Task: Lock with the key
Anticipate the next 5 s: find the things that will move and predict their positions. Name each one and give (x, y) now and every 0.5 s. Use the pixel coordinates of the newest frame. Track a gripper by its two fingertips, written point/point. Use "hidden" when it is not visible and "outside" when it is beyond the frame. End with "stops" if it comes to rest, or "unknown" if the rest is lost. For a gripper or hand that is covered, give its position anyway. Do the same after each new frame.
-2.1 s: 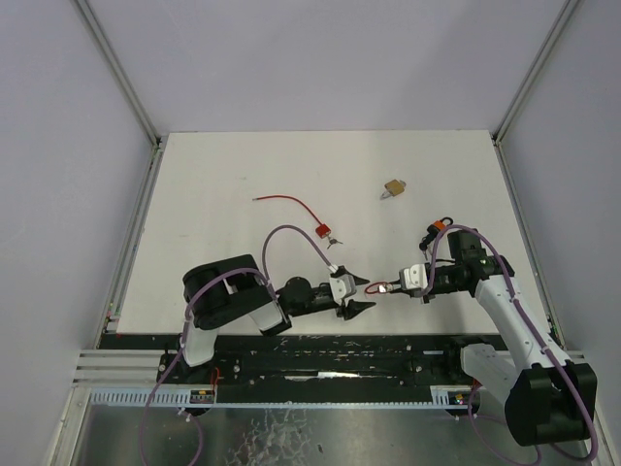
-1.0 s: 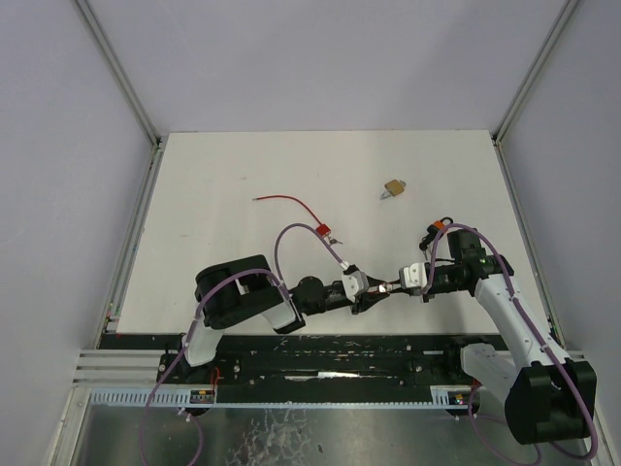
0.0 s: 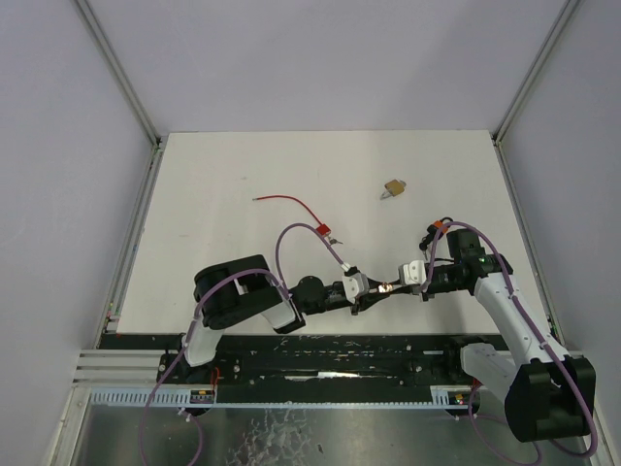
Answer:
robot's left gripper: (387, 286)/(389, 293) (385, 288)/(387, 295) (382, 288)/(384, 295) (382, 291)/(383, 298) (381, 292)/(383, 299) (381, 293)/(382, 300) (380, 295)/(381, 302) (381, 297)/(382, 304) stops
robot's right gripper: (390, 288)/(390, 288) (391, 294)/(389, 279) (392, 300)/(390, 281) (392, 300)/(390, 277) (392, 304)/(390, 272) (394, 302)/(393, 265) (394, 301)/(392, 264) (393, 301)/(392, 263) (393, 299)/(390, 267) (389, 304)/(384, 285) (386, 302)/(383, 288)

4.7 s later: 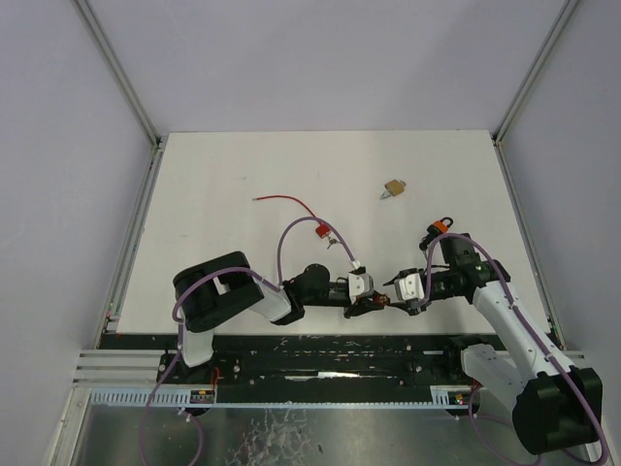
robot's right gripper: (387, 304)/(383, 286) (386, 301)/(383, 289) (389, 305)/(386, 285) (386, 291)/(387, 277) stops

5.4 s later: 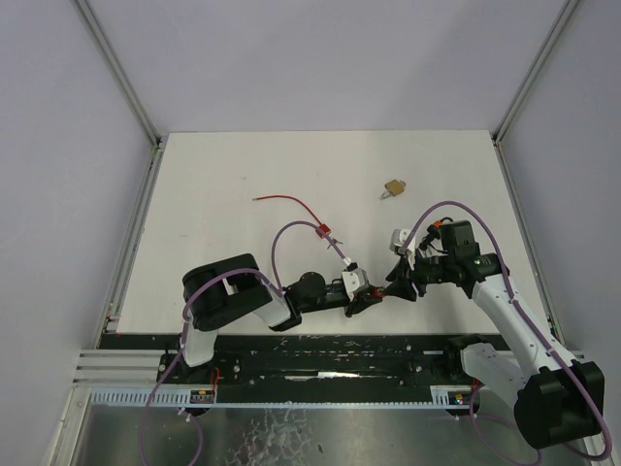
robot's right gripper: (384, 292)/(386, 280) (385, 291)/(387, 279) (386, 291)/(388, 278) (385, 291)/(388, 278) (385, 291)/(388, 278) (387, 291)/(389, 277) (394, 283)/(398, 271) stops

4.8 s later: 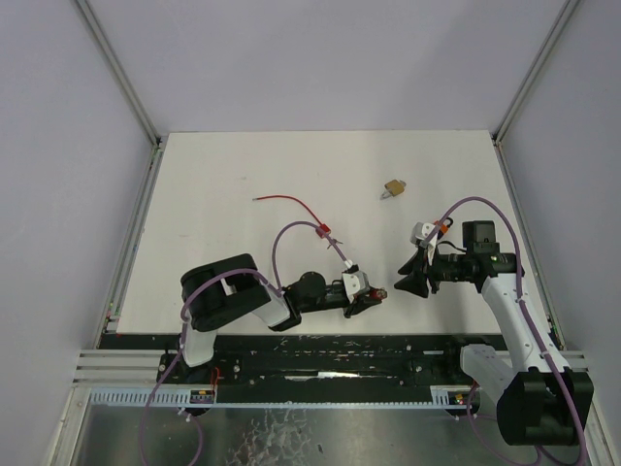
robot's right gripper: (395, 285)/(398, 272) (393, 278)/(396, 264) (389, 302)/(386, 271) (389, 303)/(386, 278) (385, 294)/(385, 282) (385, 295)/(385, 282) (384, 297)/(384, 287) (384, 298)/(384, 285) (390, 311)/(384, 275) (389, 307)/(385, 292) (387, 304)/(385, 295)

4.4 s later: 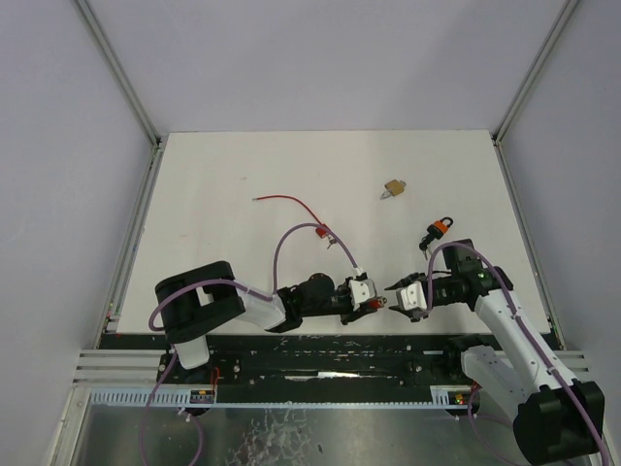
red cable padlock with key: (375, 303) (375, 303) (375, 304) (375, 304) (375, 303) (374, 298) (370, 289) (367, 280) (363, 267) (362, 260) (366, 261)
robot's left gripper: (376, 303)/(378, 310) (376, 304)/(378, 311) (377, 304)/(378, 311) (377, 304)/(378, 311) (378, 302)/(380, 309) (378, 299)/(380, 305) (378, 294)/(379, 301) (369, 279)/(372, 285) (365, 253)/(368, 257) (370, 240)/(372, 243) (375, 238)/(378, 243)
robot's right gripper: (389, 307)/(385, 290) (387, 304)/(385, 295) (387, 304)/(385, 296) (387, 304)/(385, 297) (386, 302)/(385, 298) (386, 299)/(385, 297) (385, 303)/(383, 282) (383, 289)/(385, 265) (375, 278)/(379, 258) (373, 268)/(374, 258) (373, 264)/(373, 264)

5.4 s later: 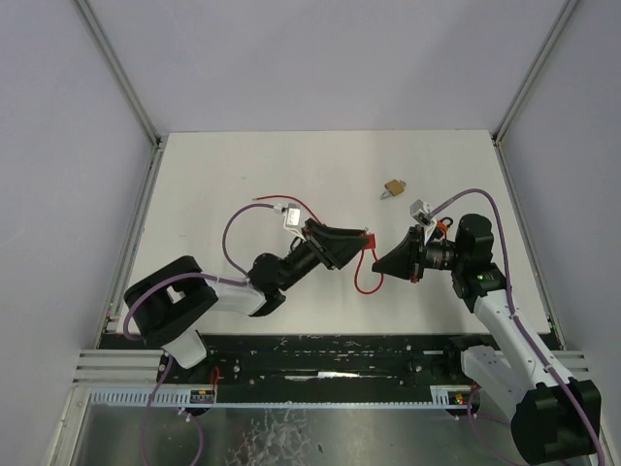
red cable padlock with key: (369, 262) (369, 262) (371, 260) (374, 258) (372, 268) (370, 277) (368, 289) (367, 300) stops
robot's left gripper: (364, 231)/(368, 237) (368, 237)/(371, 242) (374, 242)/(374, 243) (377, 239)/(378, 242) (380, 254)/(382, 258) (371, 276)/(373, 280) (369, 287)/(370, 291) (372, 300)/(373, 305) stops
robot's right gripper: (373, 266)/(373, 266) (373, 266)/(373, 266) (373, 267)/(373, 267) (378, 261)/(378, 261) (380, 271)/(380, 271) (380, 287)/(382, 266) (387, 309)/(381, 276) (381, 302)/(376, 285) (380, 306)/(376, 294) stops

